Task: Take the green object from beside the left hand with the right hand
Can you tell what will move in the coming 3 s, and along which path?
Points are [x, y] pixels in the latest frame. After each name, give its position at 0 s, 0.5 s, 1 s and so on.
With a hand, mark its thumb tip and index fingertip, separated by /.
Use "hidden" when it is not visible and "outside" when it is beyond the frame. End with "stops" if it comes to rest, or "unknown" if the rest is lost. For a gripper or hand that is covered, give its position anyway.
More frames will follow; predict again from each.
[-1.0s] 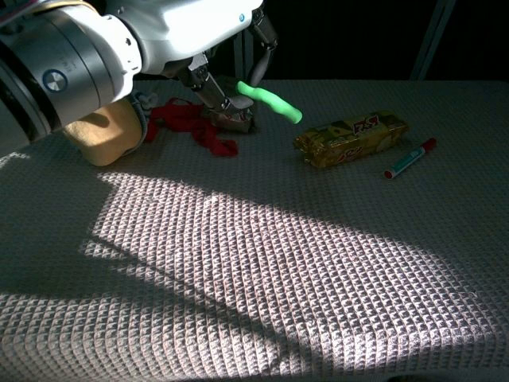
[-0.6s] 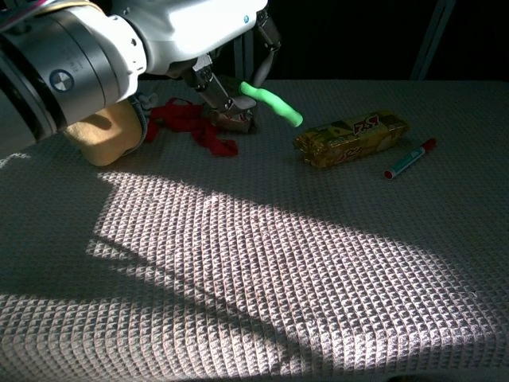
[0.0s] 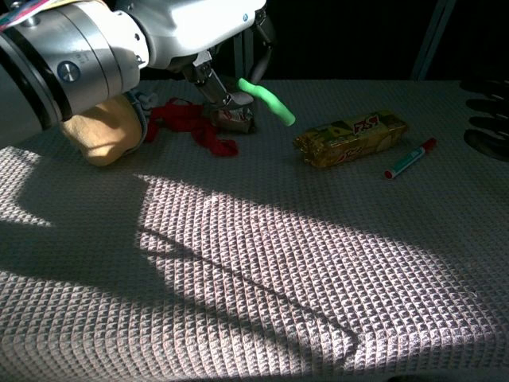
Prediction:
green clay stick: [269, 99] [270, 86] [272, 87] [273, 89] [272, 91] [278, 77] [315, 79]
left robot hand: [251, 99]/[252, 83] [253, 84]/[253, 68] [256, 86]/[257, 71] [257, 88]/[259, 73] [257, 88]/[259, 73] [257, 77]/[257, 60] [238, 57]/[235, 40]
right robot hand: [465, 135]/[461, 84] [299, 107]/[290, 87] [289, 113]/[285, 89] [291, 112]/[286, 93] [285, 112]/[284, 95] [297, 92]/[299, 84] [328, 84]/[326, 73]

